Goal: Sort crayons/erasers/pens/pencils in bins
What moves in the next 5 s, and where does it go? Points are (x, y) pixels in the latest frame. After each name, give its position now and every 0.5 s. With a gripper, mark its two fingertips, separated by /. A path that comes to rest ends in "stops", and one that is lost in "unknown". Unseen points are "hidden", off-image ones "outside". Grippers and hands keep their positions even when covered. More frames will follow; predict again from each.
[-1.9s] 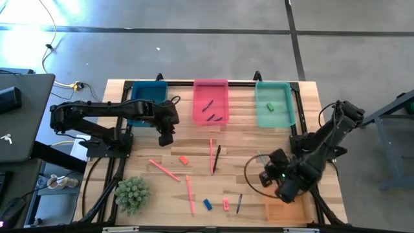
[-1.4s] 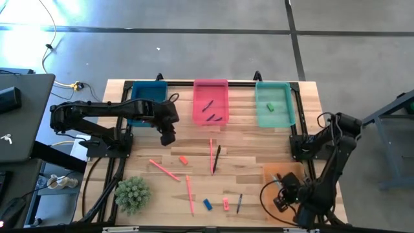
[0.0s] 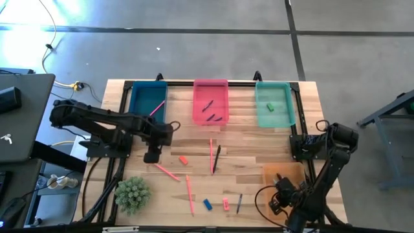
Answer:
pink pencil: (164, 170) (164, 170) (164, 170) (164, 170) (164, 170) (167, 165) (170, 163) (173, 141) (166, 109) (156, 100) (150, 100)
robot's left gripper: (162, 146)/(161, 153) (155, 157)/(153, 164) (154, 158)/(152, 166) (153, 158)/(151, 166) (153, 159)/(152, 165) (153, 162)/(153, 163) (157, 165)/(157, 166) (172, 145)/(172, 146) (163, 114)/(164, 115) (147, 109)/(147, 109) (144, 112)/(144, 112)
robot's right gripper: (278, 194)/(282, 191) (278, 187)/(282, 185) (278, 177)/(281, 175) (277, 176)/(281, 174) (277, 176)/(281, 174) (277, 178)/(281, 176) (275, 177)/(279, 174) (264, 166)/(268, 163) (259, 161)/(262, 158) (256, 159)/(259, 157) (256, 159)/(259, 156)

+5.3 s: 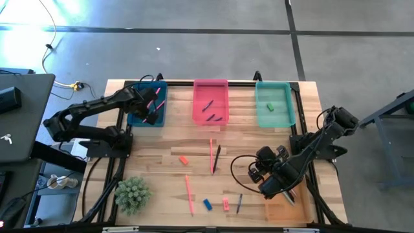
robot's left gripper: (143, 115)/(143, 115) (142, 118)/(143, 119) (142, 118)/(145, 120) (147, 102)/(150, 104) (149, 106)/(151, 108) (155, 115)/(156, 117) (156, 119)/(157, 121) stops
robot's right gripper: (256, 159)/(260, 157) (256, 160)/(259, 157) (247, 162)/(250, 159) (231, 150)/(234, 147) (214, 140)/(217, 138) (210, 130)/(213, 127) (214, 128)/(217, 126) (218, 141)/(221, 140) (216, 146)/(223, 145) (216, 149)/(222, 148) (216, 151)/(222, 150)

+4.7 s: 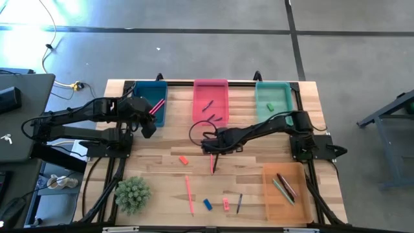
black pen: (217, 159) (217, 159) (221, 159) (226, 160) (230, 163) hidden hidden hidden hidden hidden (281, 197)
robot's left gripper: (156, 118)/(157, 120) (156, 118)/(157, 120) (156, 118)/(157, 120) (156, 118)/(157, 120) (156, 118)/(157, 120) (156, 118)/(157, 120) (156, 118)/(157, 120) (156, 118)/(158, 120) (157, 119)/(158, 121) (166, 124)/(168, 129) (179, 145)/(178, 152)
robot's right gripper: (216, 149)/(222, 149) (217, 151)/(222, 150) (221, 151)/(225, 151) (225, 152)/(226, 151) (226, 158)/(227, 157) (233, 150)/(234, 149) (254, 142)/(255, 142) (268, 154)/(269, 154) (276, 178)/(276, 178) (280, 185)/(281, 185) (279, 188)/(283, 186)

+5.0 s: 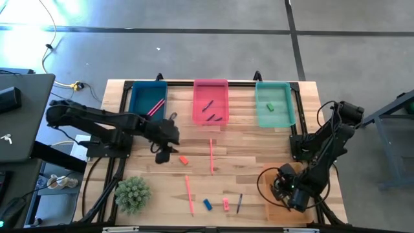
orange eraser: (183, 160) (183, 160) (183, 160) (183, 160) hidden hidden hidden (202, 153) (212, 147) (213, 146) (215, 144)
robot's left gripper: (179, 145)/(178, 152) (186, 153)/(184, 159) (184, 157)/(182, 163) (184, 157)/(182, 163) (184, 158)/(181, 164) (183, 160)/(182, 162) (185, 159)/(184, 160) (201, 152)/(201, 154) (212, 146)/(212, 148) (215, 142)/(216, 144) (216, 141)/(216, 143)
robot's right gripper: (279, 188)/(283, 186) (277, 181)/(281, 179) (274, 178)/(278, 176) (273, 177)/(277, 174) (272, 176)/(277, 174) (270, 176)/(275, 174) (257, 183)/(260, 181) (236, 166)/(239, 164) (224, 148)/(228, 147) (221, 139)/(225, 139) (214, 141)/(218, 141)

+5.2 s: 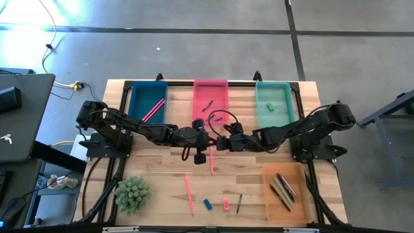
orange eraser: (215, 144) (215, 144) hidden hidden hidden hidden hidden hidden hidden (263, 109) (263, 109)
robot's left gripper: (216, 141)/(216, 143) (216, 141)/(216, 143) (211, 139)/(212, 146) (204, 131)/(205, 139) (202, 124)/(205, 131) (202, 123)/(205, 130) (202, 123)/(206, 130) (201, 125)/(205, 131) (195, 127)/(199, 133) (178, 124)/(183, 130) (161, 115)/(166, 121)
robot's right gripper: (214, 142)/(217, 142) (215, 142)/(216, 142) (222, 141)/(222, 141) (243, 130)/(243, 130) (269, 104)/(269, 104) (280, 93)/(280, 93) (270, 99)/(270, 99) (266, 106)/(266, 106) (265, 107)/(268, 106) (266, 105)/(271, 104) (256, 103)/(260, 103)

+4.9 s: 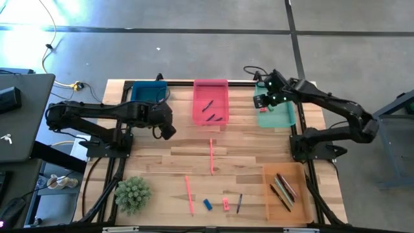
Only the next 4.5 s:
robot's left gripper: (165, 116)/(170, 122) (151, 111)/(156, 117) (146, 106)/(151, 112) (142, 102)/(147, 108) (147, 103)/(152, 109) stops
robot's right gripper: (259, 102)/(263, 102) (237, 110)/(240, 109) (219, 115)/(223, 113) (211, 128)/(216, 126) (208, 140)/(213, 139) (209, 141)/(214, 139) (209, 140)/(214, 140) (208, 140)/(212, 139) (209, 143)/(213, 142) (213, 143)/(214, 143)

